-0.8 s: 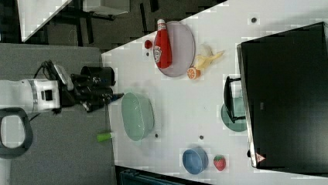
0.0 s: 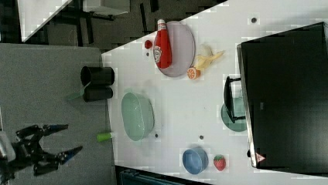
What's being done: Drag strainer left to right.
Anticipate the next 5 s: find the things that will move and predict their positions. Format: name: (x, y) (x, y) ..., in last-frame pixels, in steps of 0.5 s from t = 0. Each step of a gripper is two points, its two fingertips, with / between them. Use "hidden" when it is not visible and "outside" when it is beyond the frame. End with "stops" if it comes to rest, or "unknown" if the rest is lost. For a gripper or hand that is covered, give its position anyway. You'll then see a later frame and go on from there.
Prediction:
green oval strainer: (137, 116) (137, 116) (137, 116) (137, 116) (137, 116) (139, 116) (146, 114) (155, 112) (168, 110) (180, 109) (191, 108)
black robot gripper: (68, 126)/(83, 147) (89, 123)/(99, 143) (110, 121)/(115, 138) (123, 117)/(126, 135) (133, 113)/(136, 131) (142, 109)/(145, 128) (150, 106)/(153, 126) (160, 103)/(162, 124) (173, 100)/(176, 121) (187, 96)/(189, 119) (200, 95)/(201, 120)

